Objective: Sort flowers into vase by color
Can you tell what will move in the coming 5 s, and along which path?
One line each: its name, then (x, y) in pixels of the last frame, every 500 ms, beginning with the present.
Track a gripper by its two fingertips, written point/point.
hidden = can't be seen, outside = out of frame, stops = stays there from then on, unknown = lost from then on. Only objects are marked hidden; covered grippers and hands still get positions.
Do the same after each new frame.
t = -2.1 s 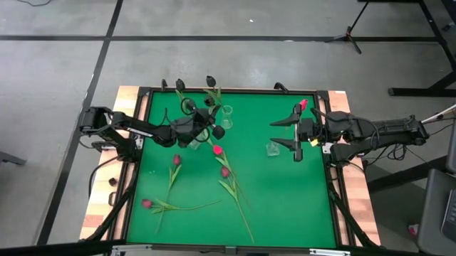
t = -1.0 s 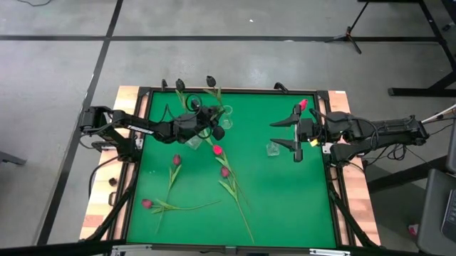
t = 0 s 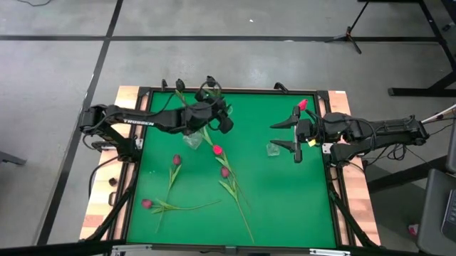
robot's left gripper: (225, 97)/(231, 104) (224, 91)/(230, 98) (224, 84)/(231, 91) (224, 85)/(230, 91) (222, 94)/(227, 101) (220, 96)/(226, 106) (216, 95)/(222, 105) (214, 97)/(219, 107) (213, 97)/(219, 108) (209, 101)/(213, 112) (208, 102)/(211, 113)
robot's right gripper: (271, 141)/(271, 127) (270, 140)/(271, 127) (270, 140)/(271, 127) (271, 141)/(271, 128) (270, 143)/(270, 130) (266, 147)/(266, 132) (266, 147)/(266, 131) (267, 142)/(268, 127) (267, 141)/(269, 126) (265, 143)/(267, 127) (249, 146)/(250, 130)

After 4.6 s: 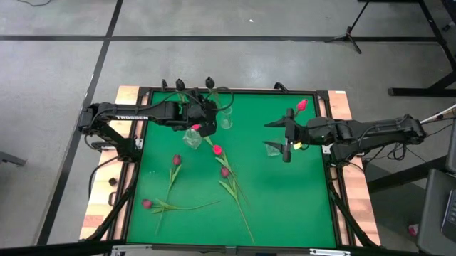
robot's left gripper: (208, 101)/(212, 112) (207, 102)/(211, 113) (205, 101)/(209, 111) (207, 101)/(211, 112) (208, 103)/(212, 114) (210, 112)/(214, 123) (212, 132)/(216, 144) (205, 145)/(209, 157) (198, 153)/(202, 166) (187, 145)/(191, 156) (190, 155)/(195, 164)
robot's right gripper: (263, 142)/(265, 126) (244, 144)/(244, 128) (223, 130)/(224, 117) (213, 129)/(214, 116) (214, 116)/(217, 103) (214, 111)/(218, 99) (216, 106)/(222, 94) (229, 107)/(234, 94) (265, 98)/(271, 83) (300, 100)/(307, 86) (300, 110)/(306, 97)

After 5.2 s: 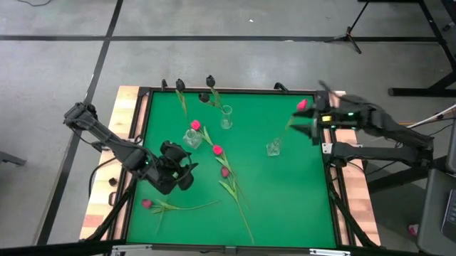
bright pink tulip: (293, 119) (272, 124) (270, 122) stops
robot's left gripper: (191, 155)/(198, 164) (197, 164)/(203, 173) (199, 182)/(200, 194) (198, 175)/(200, 187) (192, 142)/(197, 151) (181, 128)/(189, 133) (181, 122)/(191, 127) (181, 117)/(192, 121) (185, 119)/(192, 121) (189, 118)/(189, 118) (192, 117)/(193, 117)
robot's right gripper: (290, 126)/(292, 115) (287, 149)/(284, 136) (315, 141)/(313, 128) (310, 139)/(310, 127) (288, 131)/(289, 115) (305, 118)/(308, 103) (311, 120)/(313, 105) stops

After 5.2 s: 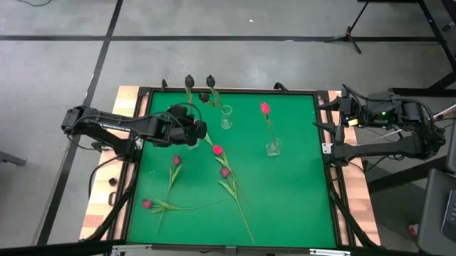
black tulip: (190, 99) (192, 94) (194, 89) (206, 89) (227, 95) (233, 94) (230, 94) (228, 93) (231, 93) (234, 97) (231, 99)
robot's left gripper: (193, 115)/(194, 115) (195, 110)/(196, 110) (196, 104)/(196, 104) (209, 99)/(209, 100) (238, 99)/(239, 99) (234, 95)/(234, 95) (230, 96)/(231, 96) (230, 96)/(231, 96) (231, 97)/(232, 97) (234, 103)/(235, 103) (226, 99)/(232, 102)

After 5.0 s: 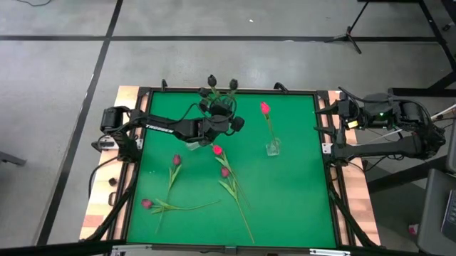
bright pink tulip: (227, 167) (227, 167) (227, 167) (227, 167) (227, 167) (227, 167) (227, 167) (227, 167) (228, 161) (229, 151) (230, 140)
robot's left gripper: (226, 99)/(232, 102) (230, 106)/(236, 110) (235, 123)/(240, 128) (220, 150)/(226, 156) (203, 182)/(206, 192) (180, 183)/(181, 195) (175, 177)/(178, 187) (177, 179)/(179, 189) (177, 180)/(179, 191) (180, 178)/(183, 188) (190, 164)/(194, 173)
robot's right gripper: (313, 128)/(314, 114) (312, 128)/(314, 114) (312, 129)/(314, 115) (293, 146)/(292, 134) (275, 180)/(273, 166) (239, 175)/(245, 163) (232, 174)/(239, 164) (232, 177)/(239, 167) (236, 173)/(240, 169) (236, 167)/(236, 166) (239, 152)/(239, 151)

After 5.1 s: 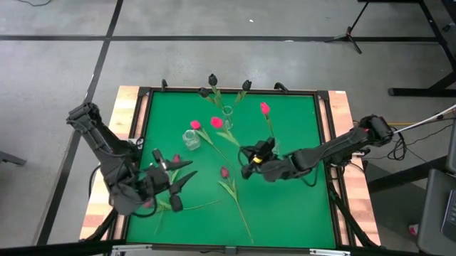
bright pink tulip: (230, 138) (242, 134) (252, 138) (261, 150) (283, 144) (280, 133) (276, 123) (279, 123) (299, 117) (304, 112) (294, 113)
robot's left gripper: (192, 163)/(196, 171) (211, 161)/(214, 170) (233, 170)/(234, 179) (236, 176)/(236, 186) (218, 180)/(218, 191) (196, 177)/(197, 188) (191, 180)/(192, 191) (190, 180)/(191, 191) (201, 175)/(202, 185) (210, 168)/(211, 177) (249, 160)/(248, 169)
robot's right gripper: (240, 148)/(240, 148) (245, 138)/(246, 137) (265, 151)/(265, 150) (271, 158)/(271, 157) (291, 153)/(291, 153) (286, 134)/(286, 133) (278, 125)/(278, 125) (276, 125)/(276, 125) (295, 123)/(295, 123) (298, 120)/(298, 120) (288, 126)/(287, 125)

